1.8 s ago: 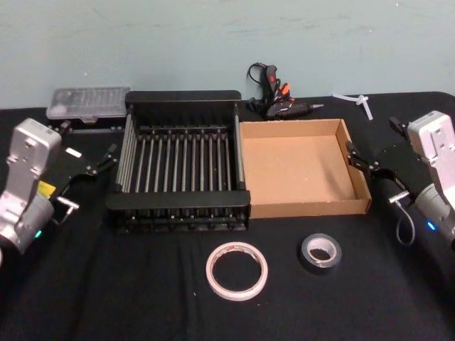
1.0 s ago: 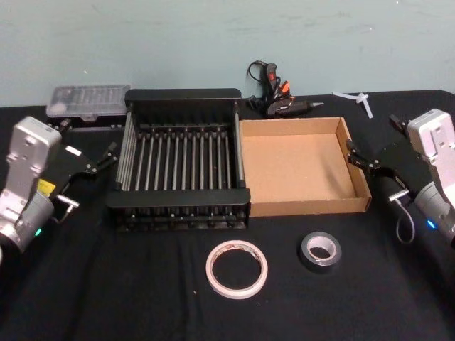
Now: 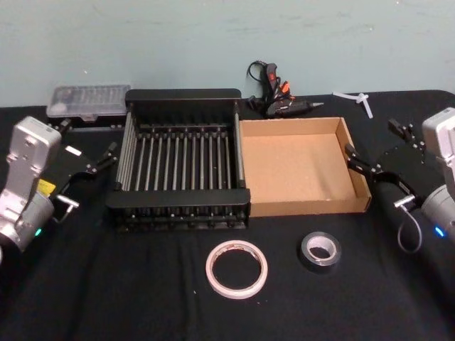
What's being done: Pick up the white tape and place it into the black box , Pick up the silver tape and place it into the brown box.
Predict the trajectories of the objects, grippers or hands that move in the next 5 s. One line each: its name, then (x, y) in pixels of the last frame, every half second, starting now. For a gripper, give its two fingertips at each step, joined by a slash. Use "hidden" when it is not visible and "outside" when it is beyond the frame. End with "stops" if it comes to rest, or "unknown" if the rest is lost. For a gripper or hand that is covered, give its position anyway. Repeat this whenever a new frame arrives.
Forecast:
robot's right gripper: (348, 141)/(390, 121) (341, 160)/(383, 140) (339, 191)/(379, 169) (335, 222)/(375, 200) (332, 239)/(371, 218) (323, 237)/(361, 217) (322, 239)/(360, 219) (320, 240)/(357, 220) (319, 240)/(356, 221) (323, 238)/(352, 223) (332, 233)/(344, 227)

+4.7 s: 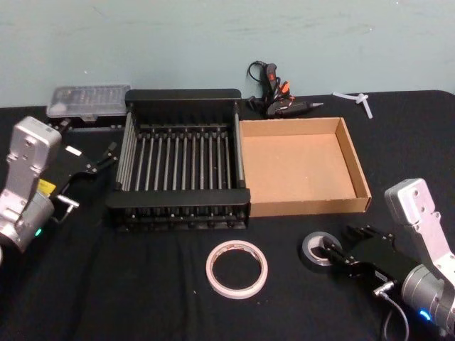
silver tape roll: (321, 251) (328, 250) (327, 245) (323, 212) (318, 172) (308, 138) (297, 136) (293, 146) (291, 158) (290, 165) (289, 165)
robot's right gripper: (326, 236)/(348, 224) (336, 232)/(342, 229) (337, 229)/(342, 226) (334, 201)/(339, 198) (329, 153)/(335, 149) (318, 116)/(324, 113) (304, 115)/(309, 112) (298, 133)/(303, 131) (297, 144)/(302, 142) (297, 146)/(302, 143) (288, 148)/(309, 139)

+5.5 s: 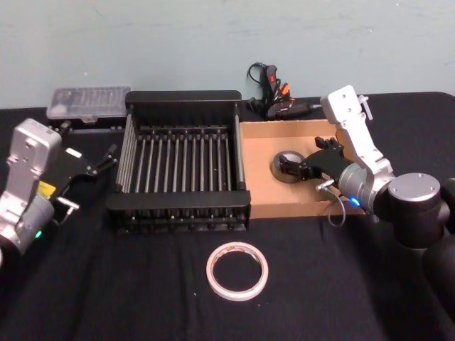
robot's right gripper: (282, 152)/(316, 136) (282, 143)/(317, 128) (289, 125)/(326, 107) (289, 157)/(325, 133) (274, 209)/(307, 181) (253, 247)/(284, 216) (242, 255)/(272, 223) (236, 257)/(266, 226) (234, 254)/(264, 224) stops

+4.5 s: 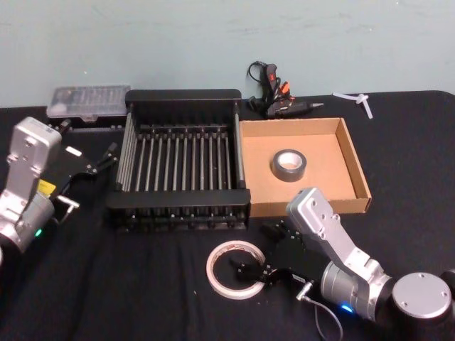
white tape roll: (237, 271) (237, 271) (237, 271) (237, 271) (239, 270) (237, 267) (231, 256) (227, 227) (215, 177) (205, 145) (198, 143)
robot's right gripper: (233, 254)/(262, 223) (233, 254)/(263, 223) (235, 252)/(261, 225) (242, 245)/(255, 231) (249, 240)/(252, 237) (246, 237)/(249, 233) (240, 225)/(243, 222) (237, 193)/(240, 188) (227, 148)/(231, 144) (216, 107)/(220, 104) (207, 112)/(210, 110)

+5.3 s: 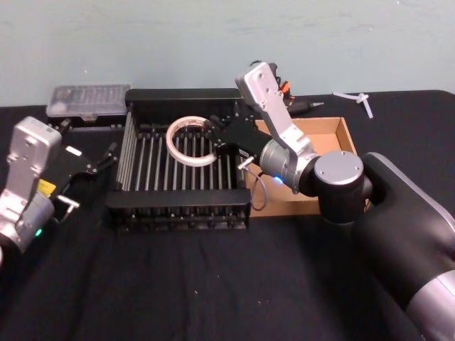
white tape roll: (193, 141) (194, 145) (199, 167) stops
robot's right gripper: (207, 119)/(210, 116) (207, 123)/(211, 120) (203, 125)/(213, 117) (194, 130)/(220, 112) (192, 132)/(224, 110) (193, 121)/(226, 99) (224, 88)/(261, 67) (294, 93)/(335, 76) (323, 126)/(363, 113) (323, 136)/(363, 124) (323, 136)/(362, 124)

